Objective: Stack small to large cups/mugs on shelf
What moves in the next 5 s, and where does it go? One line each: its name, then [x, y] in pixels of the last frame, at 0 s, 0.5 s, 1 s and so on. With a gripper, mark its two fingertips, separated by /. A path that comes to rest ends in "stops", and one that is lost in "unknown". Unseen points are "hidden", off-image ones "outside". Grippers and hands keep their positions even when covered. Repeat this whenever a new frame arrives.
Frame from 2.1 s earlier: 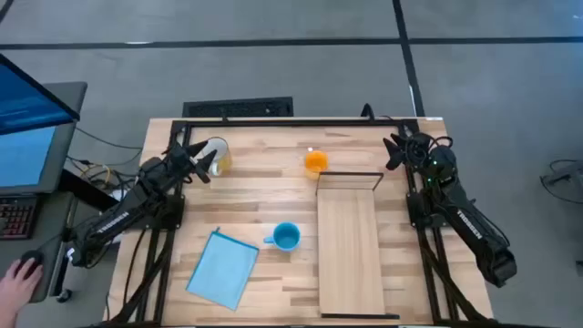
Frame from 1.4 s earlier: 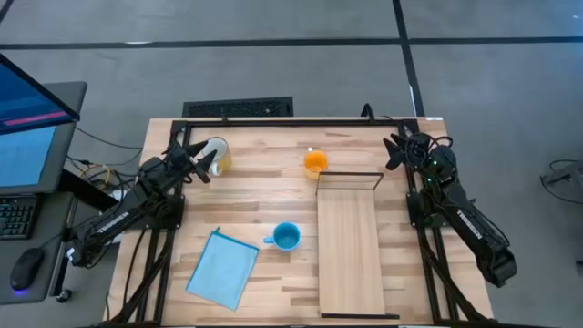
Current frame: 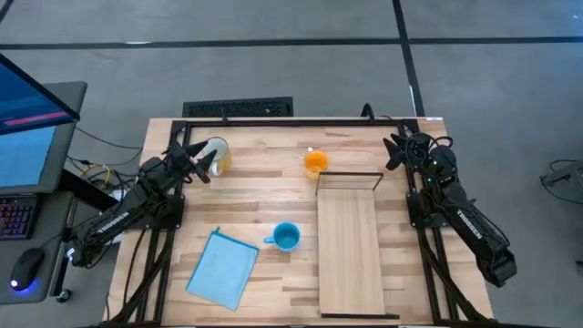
robot's left gripper: [209, 142]/[218, 150] [209, 142]/[218, 150] [216, 148]/[220, 156] [211, 147]/[211, 158] [225, 145]/[228, 157] [217, 130]/[227, 137] [203, 137]/[214, 141] [213, 159]/[225, 160] [207, 169]/[221, 171] [204, 168]/[217, 170] [210, 165]/[223, 166]

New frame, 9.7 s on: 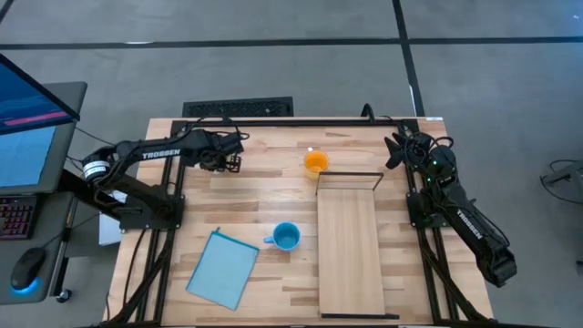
white and yellow mug: hidden hidden hidden hidden [274, 178] [297, 183] [322, 189] [345, 195] [349, 198] [349, 201] [349, 204]
robot's left gripper: [216, 166]/[218, 166] [227, 171]/[229, 172] [241, 178]/[242, 180] [250, 178]/[251, 180] [260, 185]/[261, 188] [282, 183]/[282, 186] [311, 190]/[311, 193] [333, 196]/[333, 199] [334, 201]/[334, 203] [332, 204]/[332, 207] [332, 201]/[332, 208]

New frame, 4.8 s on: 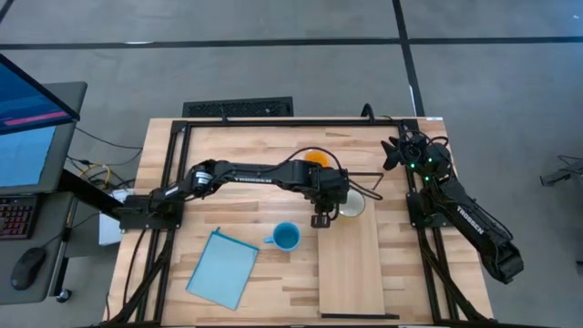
robot's left gripper: [332, 203]/[332, 206] [333, 199]/[333, 209] [332, 201]/[332, 211] [318, 200]/[320, 217] [297, 196]/[299, 215] [297, 171]/[300, 190] [309, 169]/[312, 187] [301, 179]/[304, 196] [304, 177]/[307, 195] [306, 177]/[310, 195] [302, 180]/[306, 197]

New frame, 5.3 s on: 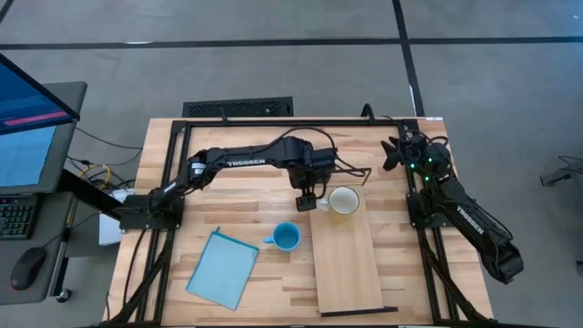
robot's left gripper: [305, 185]/[308, 202] [306, 180]/[309, 198] [315, 179]/[319, 197] [292, 169]/[298, 187] [295, 145]/[298, 162] [293, 133]/[286, 144] [302, 130]/[294, 141] [305, 135]/[297, 148] [305, 135]/[297, 149] [310, 124]/[306, 140] [305, 118]/[303, 135]

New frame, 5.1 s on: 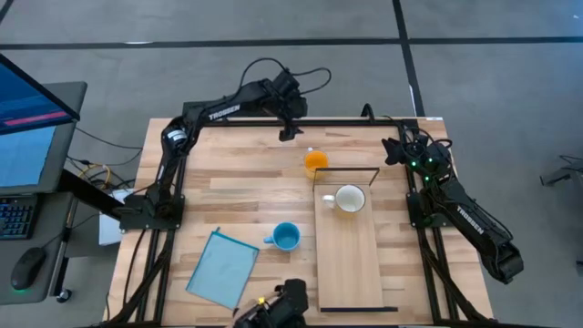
robot's left gripper: [304, 115]/[302, 132] [309, 123]/[303, 138] [308, 133]/[301, 148] [309, 143]/[300, 157] [311, 145]/[301, 159] [311, 145]/[302, 160] [312, 147]/[304, 161] [312, 151]/[304, 164] [313, 149]/[305, 163] [311, 152]/[303, 166] [308, 154]/[300, 168]

